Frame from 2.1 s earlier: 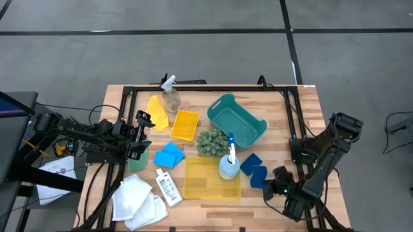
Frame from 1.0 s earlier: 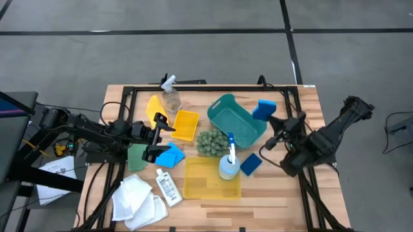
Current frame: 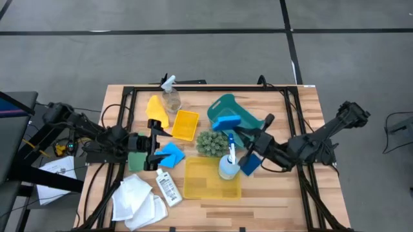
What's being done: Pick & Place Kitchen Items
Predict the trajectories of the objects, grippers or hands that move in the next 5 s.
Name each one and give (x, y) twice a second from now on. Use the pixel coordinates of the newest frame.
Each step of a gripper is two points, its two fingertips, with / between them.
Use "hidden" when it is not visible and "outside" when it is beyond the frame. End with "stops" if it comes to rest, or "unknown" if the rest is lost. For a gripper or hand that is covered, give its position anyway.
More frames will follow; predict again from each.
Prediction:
dark blue wavy sponge: (226, 122) (216, 125) (206, 128) (196, 131) (196, 131) (197, 130) (196, 131) (195, 133) (191, 127) (188, 120) (184, 116)
robot's left gripper: (172, 137)/(171, 155) (185, 143)/(188, 156) (187, 142)/(191, 154) (185, 136)/(190, 146) (185, 135)/(190, 145) (183, 136)/(188, 147) (185, 129)/(190, 138) (186, 130)/(190, 139) (188, 134)/(188, 135) (185, 126)/(185, 126) (177, 120)/(177, 121)
robot's right gripper: (231, 126)/(231, 126) (210, 133)/(210, 133) (207, 133)/(207, 133) (201, 134)/(201, 134) (201, 134)/(201, 134) (203, 131)/(203, 131) (202, 133)/(202, 133) (201, 134)/(201, 134) (201, 134)/(201, 134) (202, 134)/(205, 128) (219, 140)/(224, 130)

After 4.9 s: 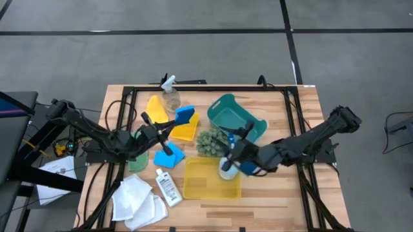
dark blue wavy sponge: (185, 115) (184, 117) (184, 118) (184, 120) (187, 122) (187, 124) stops
robot's left gripper: (178, 121)/(178, 121) (181, 119)/(182, 119) (181, 117)/(181, 117) (180, 123)/(180, 123) (183, 125)/(183, 125) (183, 126)/(183, 126) stops
robot's right gripper: (214, 136)/(219, 127) (244, 160)/(246, 149) (266, 178)/(267, 167) (274, 175)/(275, 165) (277, 179)/(277, 168) stops

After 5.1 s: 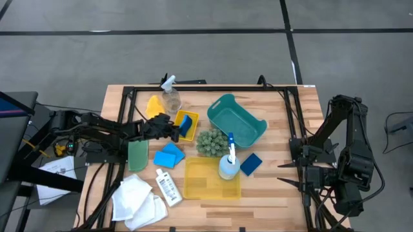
robot's left gripper: (180, 127)/(183, 129) (181, 128)/(181, 128) (183, 127)/(183, 127) (185, 129)/(185, 129) (186, 130)/(186, 130) (185, 129)/(188, 131) (185, 128)/(190, 131) (185, 127)/(190, 131) (181, 124)/(186, 129) (182, 133)/(184, 141) (175, 153)/(175, 162)

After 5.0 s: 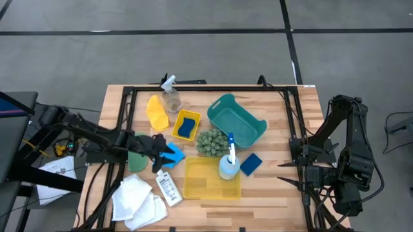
two-tone blue sponge: (165, 159) (165, 159) (166, 159) (165, 159) (165, 158) (162, 147) (163, 132) (166, 130) (165, 124) stops
robot's left gripper: (175, 153)/(175, 162) (167, 149)/(168, 156) (166, 150)/(166, 157) (165, 155)/(165, 157) (164, 156)/(164, 156) (162, 142)/(162, 142) (161, 127)/(161, 127) (165, 129)/(165, 129) (164, 122)/(164, 122) (163, 120)/(163, 120) (164, 121)/(165, 123)

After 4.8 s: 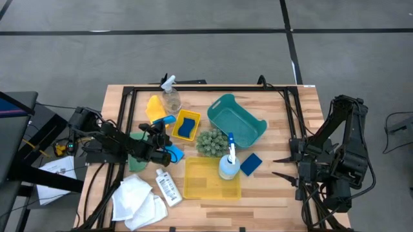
two-tone blue sponge: (165, 121) (167, 122) (169, 126) stops
robot's left gripper: (163, 120)/(164, 121) (164, 122)/(167, 126) (165, 126)/(168, 131) (165, 126)/(169, 131) (165, 132)/(168, 138) (164, 129)/(167, 134) (168, 127)/(170, 131) (174, 121)/(177, 125) (178, 123)/(182, 127) (177, 126)/(181, 130) (175, 123)/(182, 133)

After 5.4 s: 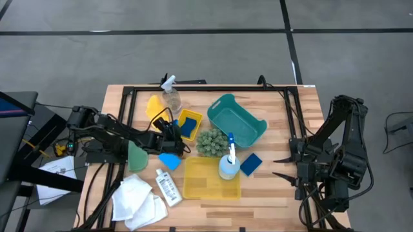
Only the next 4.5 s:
two-tone blue sponge: (172, 127) (172, 127) (169, 126) (168, 124) (179, 136) (183, 134) (185, 129) (187, 126) stops
robot's left gripper: (174, 122)/(181, 130) (176, 124)/(178, 127) (175, 126)/(175, 127) (172, 124)/(172, 124) (181, 144)/(181, 144) (181, 140)/(181, 140) (180, 135)/(180, 135) (182, 130)/(182, 130) (186, 129)/(186, 129) (186, 129)/(186, 129)
robot's right gripper: (272, 172)/(273, 162) (273, 172)/(273, 162) (272, 171)/(273, 162) (271, 170)/(272, 160) (271, 169)/(272, 159) (270, 167)/(271, 158) (266, 161)/(268, 152) (262, 154)/(265, 146) (260, 150)/(263, 142) (258, 146)/(262, 138)

